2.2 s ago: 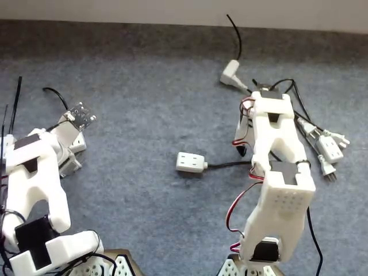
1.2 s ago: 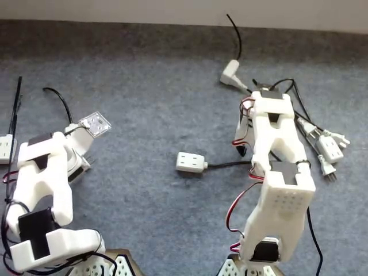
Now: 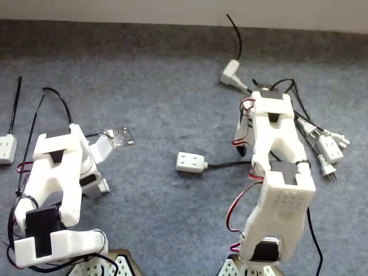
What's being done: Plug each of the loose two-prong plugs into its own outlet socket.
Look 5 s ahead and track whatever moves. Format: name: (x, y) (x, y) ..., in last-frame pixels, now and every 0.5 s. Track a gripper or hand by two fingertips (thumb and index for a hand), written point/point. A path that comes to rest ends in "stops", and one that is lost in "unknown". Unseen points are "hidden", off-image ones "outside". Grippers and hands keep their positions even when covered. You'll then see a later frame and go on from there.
white two-prong plug with black cord: (101, 187) (99, 180) (98, 173) (97, 167) (97, 167) (97, 167) (97, 166) (93, 160) (83, 154) (78, 153) (73, 150)
left gripper: (98, 194)/(96, 183) (90, 178)/(85, 168) (83, 163)/(73, 153) (78, 153)/(66, 143) (85, 163)/(72, 153) (94, 169)/(80, 158) (101, 172)/(88, 160) (97, 165)/(88, 157) (86, 160)/(78, 152) (81, 159)/(73, 152) (76, 156)/(68, 149)

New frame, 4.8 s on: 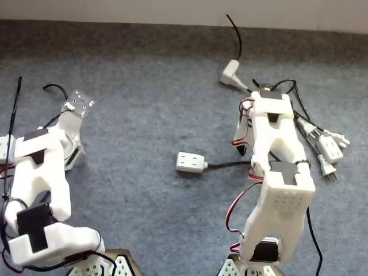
white two-prong plug with black cord: (76, 154) (69, 145) (64, 140) (64, 140) hidden hidden hidden (122, 108) (159, 125) stops
left gripper: (80, 159)/(72, 152) (71, 151)/(63, 144) (66, 147)/(58, 140) (66, 147)/(58, 140) (70, 148)/(61, 142) (73, 149)/(65, 143) (84, 144)/(75, 138) (124, 114)/(116, 108) (166, 125)/(154, 122) stops
right gripper: (243, 156)/(259, 155) (243, 156)/(259, 155) (243, 156)/(259, 155) (243, 156)/(259, 155) (243, 156)/(259, 155) (243, 156)/(259, 155) (243, 156)/(259, 155) (243, 156)/(259, 155) (243, 156)/(259, 155) (242, 155)/(258, 154) (223, 129)/(237, 127)

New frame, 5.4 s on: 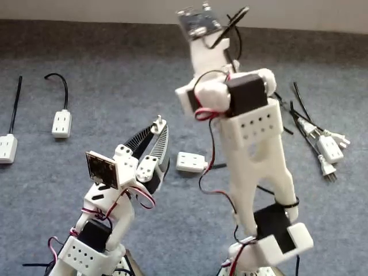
white two-prong plug with black cord: (159, 126) (163, 127) (167, 127) (169, 126) (166, 122) (162, 133) (172, 126) hidden (176, 146) (178, 148) (181, 151)
left gripper: (166, 126)/(154, 125) (169, 127)/(158, 126) (172, 129)/(162, 127) (174, 129)/(164, 127) (170, 125)/(160, 123) (167, 132)/(157, 130) (175, 129)/(165, 127) (183, 145)/(173, 144) (180, 147)/(170, 147) (182, 149)/(171, 148) (185, 151)/(174, 151)
right gripper: (207, 109)/(221, 106) (200, 114)/(213, 109) (192, 118)/(205, 113) (188, 123)/(200, 117) (207, 124)/(219, 119) (241, 151)/(254, 150) (248, 169)/(258, 170) (247, 172)/(258, 172) stops

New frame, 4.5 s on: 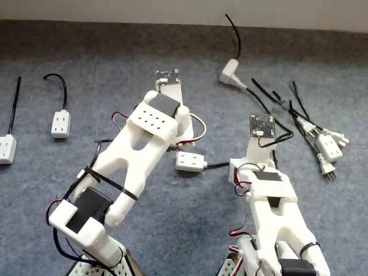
white two-prong plug with black cord: (178, 148) (181, 151) (180, 154) (181, 157) (181, 159) (180, 160) (179, 160) stops
left gripper: (182, 149)/(171, 148) (185, 151)/(174, 151) (185, 154)/(174, 153) (186, 157)/(176, 156) (187, 159)/(177, 159) (186, 160)/(176, 159) (184, 160)/(175, 159) (183, 160)/(173, 159) (187, 157)/(172, 155) (191, 153)/(170, 151) (177, 131)/(157, 129)

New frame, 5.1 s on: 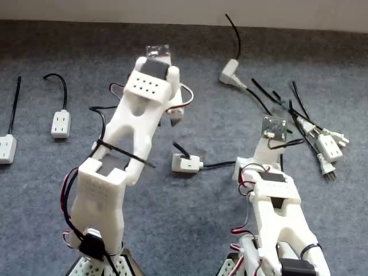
white two-prong plug with black cord: (177, 160) (177, 160) (176, 161) (174, 162) (173, 158) (171, 150) (169, 143) (164, 136) (159, 117) (181, 107) (181, 97)
white outlet socket with black cord: (186, 164) (186, 164) (186, 164) (186, 164) (185, 160) (183, 152) (181, 145) (177, 137) (175, 113) (194, 100) (193, 88)
left gripper: (174, 125)/(154, 124) (135, 109)/(120, 112) (132, 111)/(117, 114) (128, 113)/(115, 116) (127, 114)/(114, 118) stops
right gripper: (248, 172)/(262, 174) (232, 163)/(246, 159) (217, 168)/(224, 157) (202, 173)/(202, 155) (194, 170)/(192, 150) (191, 161)/(189, 143) (189, 152)/(185, 136) (187, 146)/(186, 132) (196, 134)/(206, 123) (220, 121)/(231, 112) (218, 109)/(230, 102)

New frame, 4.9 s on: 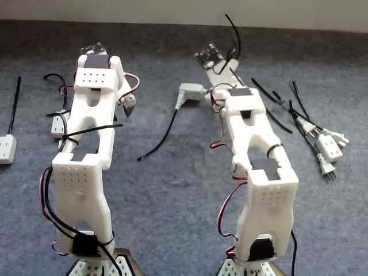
white two-prong plug with black cord: (181, 100) (182, 85) (186, 76) (227, 63) (226, 63) stops
white outlet socket with black cord: (193, 91) (193, 75) (197, 68) (243, 51) (240, 54) (237, 56) stops
joined white plug and socket with black cords: (232, 75) (232, 75) (257, 64) hidden hidden (258, 65) stops
white outlet socket with black cord: (329, 148) (329, 148) (329, 148) (329, 148) (329, 148) (329, 148) (329, 148) (329, 148) hidden hidden (336, 155)
right gripper: (219, 111)/(231, 103) (216, 102)/(228, 98) (225, 87)/(237, 85) (251, 62)/(265, 63) (273, 45)/(287, 39) (296, 28)/(310, 16) (308, 58)/(322, 52) (316, 100)/(331, 102) (317, 132)/(333, 137) (328, 138)/(347, 145) (333, 133)/(346, 142)
human hand: outside (206, 271)/(229, 253) (255, 259)/(260, 273) (323, 272)/(274, 272) outside outside outside outside outside outside outside

